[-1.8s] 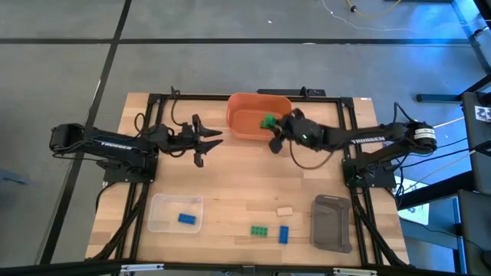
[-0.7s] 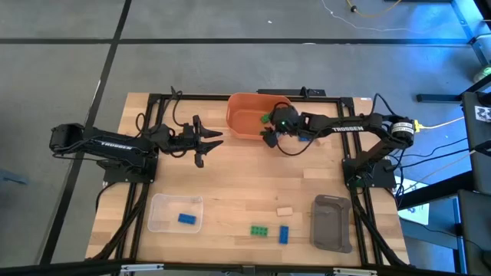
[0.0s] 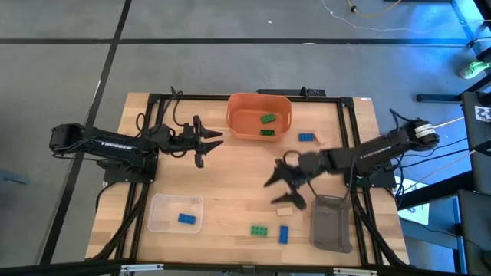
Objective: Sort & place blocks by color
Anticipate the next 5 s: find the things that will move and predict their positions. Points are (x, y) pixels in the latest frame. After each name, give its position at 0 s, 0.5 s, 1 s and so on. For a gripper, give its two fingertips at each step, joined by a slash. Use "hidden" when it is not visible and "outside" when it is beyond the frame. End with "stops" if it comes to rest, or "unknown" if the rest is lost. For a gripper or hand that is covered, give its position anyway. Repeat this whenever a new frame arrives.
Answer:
green toy brick: (259, 231) (259, 231) (259, 231) (259, 231) (259, 229) (272, 195) (265, 152) (265, 148) (269, 124) (269, 117) (267, 122)
plain wooden block: (285, 212) hidden (285, 212) (285, 212) (289, 211) hidden (304, 206) stops
robot's right gripper: (271, 204)/(264, 188) (270, 232)/(266, 214) (261, 241)/(259, 224) (261, 242)/(261, 225) (263, 232)/(264, 225) (273, 198)/(274, 191) (263, 158)/(263, 151) (262, 154)/(263, 146) (266, 129)/(269, 123) (267, 121)/(271, 117) (262, 125)/(275, 114)

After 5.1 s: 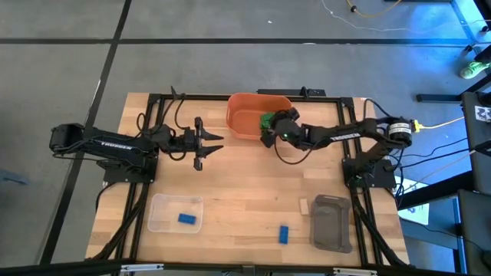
robot's right gripper: (262, 125)/(275, 113) (274, 129)/(286, 115) (280, 129)/(293, 116) (306, 131)/(322, 123) (311, 142)/(326, 135) (313, 143)/(327, 137) (313, 144)/(327, 138) (315, 144)/(326, 139) (317, 142)/(322, 140) (318, 134)/(323, 132) (306, 125)/(312, 122)

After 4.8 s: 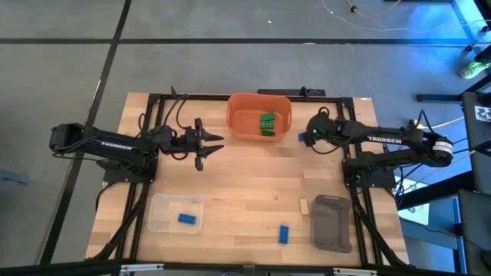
plain wooden block: hidden hidden (267, 149) (262, 153) (256, 158) (256, 158) (256, 157) (256, 157) (257, 155) (254, 151) (242, 152)
robot's left gripper: (224, 139)/(224, 145) (224, 139)/(224, 145) (224, 141)/(225, 148) (241, 147)/(240, 157) (243, 146)/(243, 160) (243, 146)/(243, 160) (251, 147)/(251, 161) (254, 147)/(254, 160) (258, 147)/(259, 159) (258, 149)/(258, 157) (242, 142)/(244, 148)
robot's right gripper: (315, 128)/(320, 125) (286, 129)/(290, 124) (272, 152)/(273, 145) (261, 160)/(261, 153) (258, 162)/(258, 154) (259, 163)/(259, 156) (259, 163)/(259, 155) (259, 162)/(259, 155) (259, 161)/(259, 154) (259, 161)/(259, 153) (268, 152)/(271, 138)

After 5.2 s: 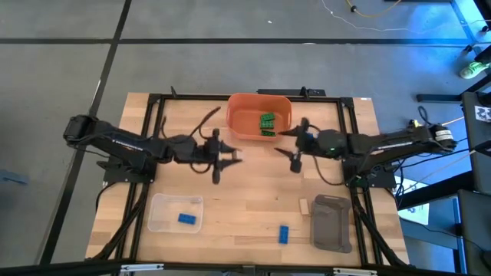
plain wooden block: (235, 155) (276, 188) (308, 207) (319, 205) (324, 207) (324, 209) (326, 212) (332, 215) (338, 219) stops
robot's left gripper: (242, 153)/(242, 159) (275, 190)/(274, 197) (311, 204)/(310, 211) (319, 197)/(317, 205) (326, 201)/(324, 209) (324, 204)/(322, 212) (324, 197)/(320, 211) (298, 179)/(295, 192) (275, 166)/(273, 180) (274, 158)/(273, 173) (286, 174)/(283, 190)
robot's right gripper: (274, 148)/(278, 133) (293, 122)/(301, 110) (293, 126)/(299, 114) (292, 127)/(299, 114) (292, 127)/(299, 114) (290, 128)/(297, 115) (290, 128)/(297, 115) (291, 127)/(298, 114) (286, 131)/(292, 118) (266, 141)/(272, 126) (264, 116)/(271, 103)

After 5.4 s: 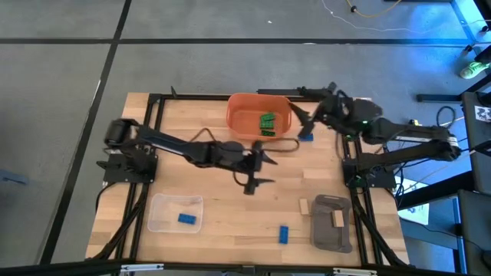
robot's left gripper: (277, 165)/(275, 180) (240, 139)/(241, 155) (235, 140)/(236, 156) (235, 140)/(236, 156) (235, 140)/(236, 156) (233, 139)/(234, 155) (232, 143)/(233, 158) (232, 142)/(233, 157) (226, 144)/(226, 159) (199, 124)/(209, 132) (182, 132)/(193, 136)
robot's right gripper: (288, 102)/(297, 89) (299, 161)/(298, 150) (324, 205)/(324, 205) (323, 204)/(323, 204) (314, 199)/(314, 198) (320, 197)/(320, 197) (302, 188)/(302, 188) (273, 157)/(273, 157) (272, 146)/(272, 146) stops

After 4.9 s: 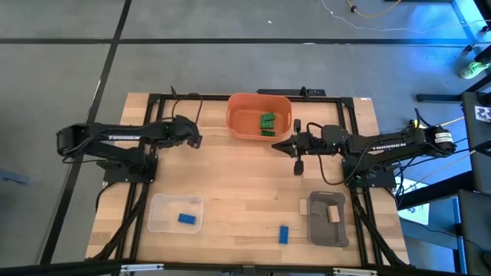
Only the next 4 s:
plain wooden block: hidden hidden hidden hidden (233, 138) (240, 142) (246, 145) (248, 146) (253, 145)
robot's left gripper: (181, 131)/(193, 135) (183, 138)/(194, 142) (185, 143)/(194, 146) (212, 129)/(215, 132) (236, 143)/(236, 149) (244, 141)/(244, 146) (250, 144)/(250, 149) (250, 144)/(250, 150) (237, 137)/(239, 150)
robot's right gripper: (272, 146)/(272, 146) (272, 147)/(272, 147) (272, 147)/(272, 147) (272, 147)/(272, 147) (266, 152)/(266, 148) (244, 162)/(244, 144) (239, 162)/(239, 144) (239, 156)/(239, 150) (252, 151)/(252, 144)

